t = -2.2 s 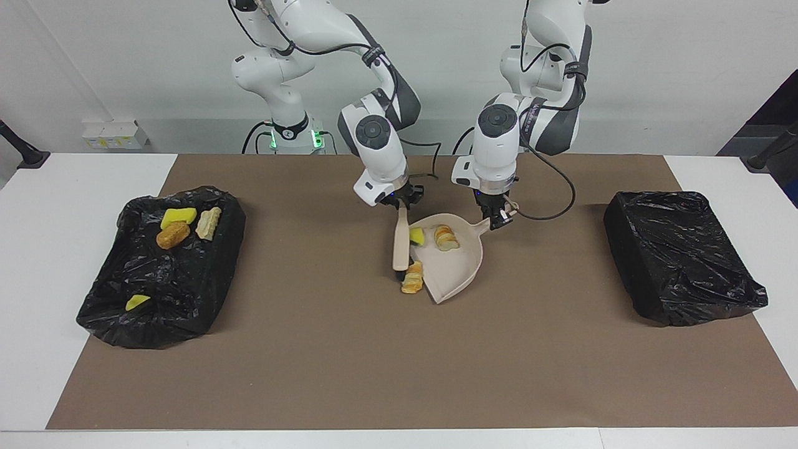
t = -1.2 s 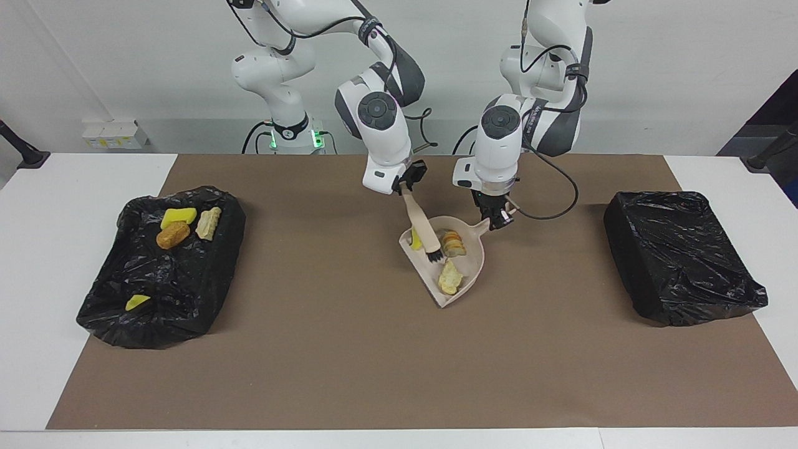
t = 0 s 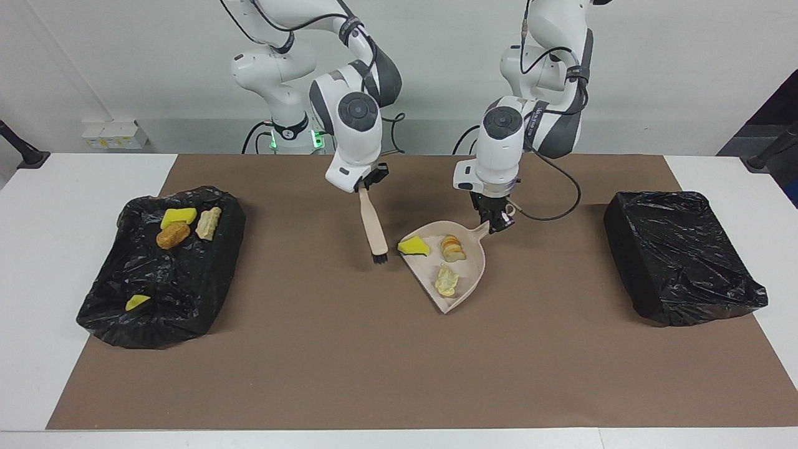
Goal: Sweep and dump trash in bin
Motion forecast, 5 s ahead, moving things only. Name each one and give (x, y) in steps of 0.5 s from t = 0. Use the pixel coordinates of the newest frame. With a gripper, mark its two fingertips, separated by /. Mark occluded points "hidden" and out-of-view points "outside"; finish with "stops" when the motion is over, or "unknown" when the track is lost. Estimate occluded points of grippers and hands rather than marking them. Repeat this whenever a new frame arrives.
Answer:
beige hand brush: (372, 224) (398, 187) (409, 183) stops
beige dustpan: (445, 263) (450, 267) (466, 277) (606, 269) (693, 252) (717, 233) (725, 223) (727, 209) (739, 205) (747, 204) (736, 208)
yellow wedge scrap: (414, 246) (417, 250) (430, 262) (562, 266) (645, 250) (670, 227) (677, 216) (682, 201) (650, 208) (640, 210) (640, 210)
small striped croissant: (453, 248) (456, 250) (470, 259) (591, 257) (671, 241) (700, 222) (710, 211) (718, 198) (673, 223) (658, 230) (646, 229)
golden bread piece: (446, 282) (452, 285) (472, 294) (622, 290) (713, 272) (737, 251) (739, 242) (732, 231) (680, 248) (665, 253) (665, 253)
robot's left gripper: (487, 225)/(494, 233) (488, 226)/(495, 233) (536, 231)/(547, 236) (620, 218)/(633, 220) (699, 195)/(713, 199) (731, 179)/(745, 183) (760, 164)/(775, 168) (765, 155)/(778, 162) (781, 152)/(794, 160) (797, 145)/outside (715, 177)/(731, 182)
robot's right gripper: (363, 176)/(371, 174) (388, 154)/(397, 153) (406, 164)/(413, 164) (397, 159)/(422, 159) (377, 146)/(411, 142) (323, 142)/(363, 136) (248, 151)/(292, 148) (186, 147)/(232, 150) (165, 140)/(212, 143) (169, 139)/(216, 142) (171, 137)/(218, 139)

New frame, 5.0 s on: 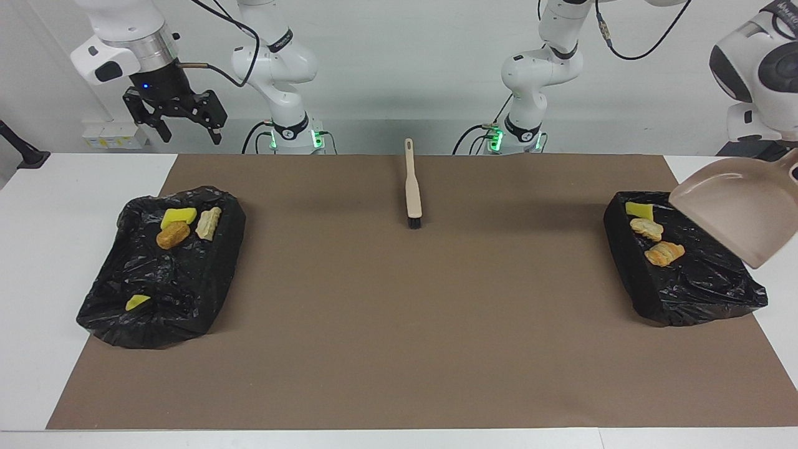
beige dustpan: (742, 206) (599, 254) (505, 273) (449, 283) (423, 289) (413, 293) stops
robot's left gripper: (719, 176)/(735, 181) (590, 196)/(605, 198) (477, 224)/(490, 226) (424, 238)/(436, 238) (413, 247)/(424, 248) (411, 253)/(433, 254) (464, 257)/(500, 252) (541, 228)/(579, 222) (594, 206)/(635, 202) (613, 167)/(657, 164) (609, 145)/(653, 143)

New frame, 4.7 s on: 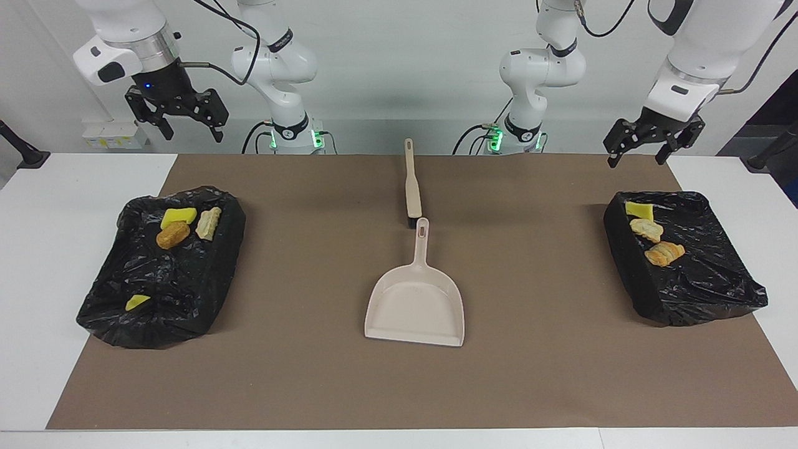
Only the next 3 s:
robot's left gripper: (613, 159)/(657, 156) (617, 144)/(659, 143) stops

